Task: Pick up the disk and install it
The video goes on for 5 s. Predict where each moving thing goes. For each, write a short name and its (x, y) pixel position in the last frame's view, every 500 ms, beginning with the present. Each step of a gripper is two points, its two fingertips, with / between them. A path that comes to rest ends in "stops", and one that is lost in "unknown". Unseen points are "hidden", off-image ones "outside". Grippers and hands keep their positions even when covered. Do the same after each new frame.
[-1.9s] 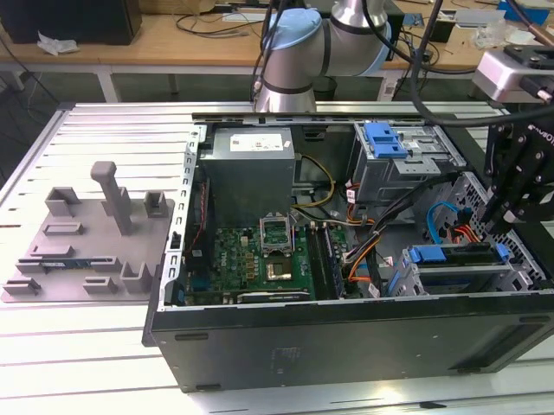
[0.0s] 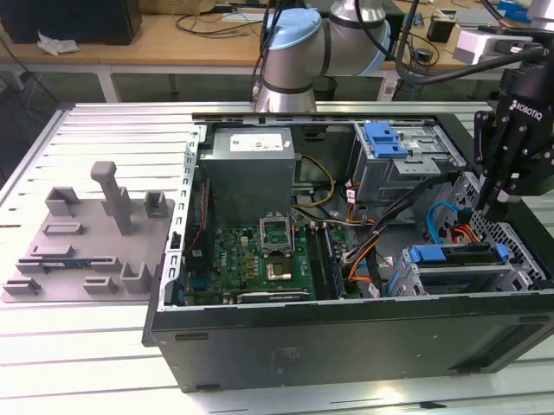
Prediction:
gripper: (485, 209)/(492, 216) (486, 209)/(493, 216) (485, 207)/(496, 218) (481, 205)/(491, 215) (470, 205)/(480, 216) (466, 207)/(476, 218) (463, 208)/(472, 219) (461, 210)/(470, 221) (461, 213)/(466, 220) stops

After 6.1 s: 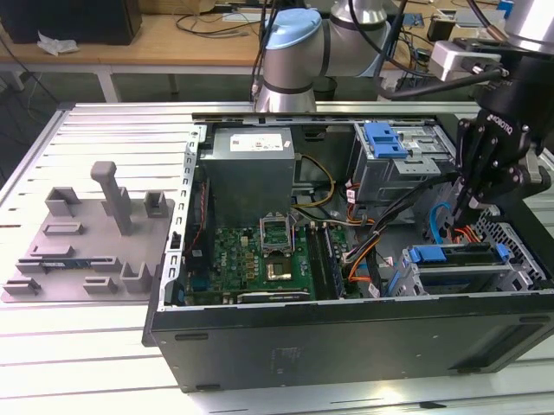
gripper: (462, 216)/(464, 220) (465, 219)/(467, 223) (469, 222)/(471, 226) (469, 225)/(471, 229) (466, 224)/(468, 228) (466, 225)/(468, 229) (467, 226)/(469, 230) (469, 230)/(471, 234) stops

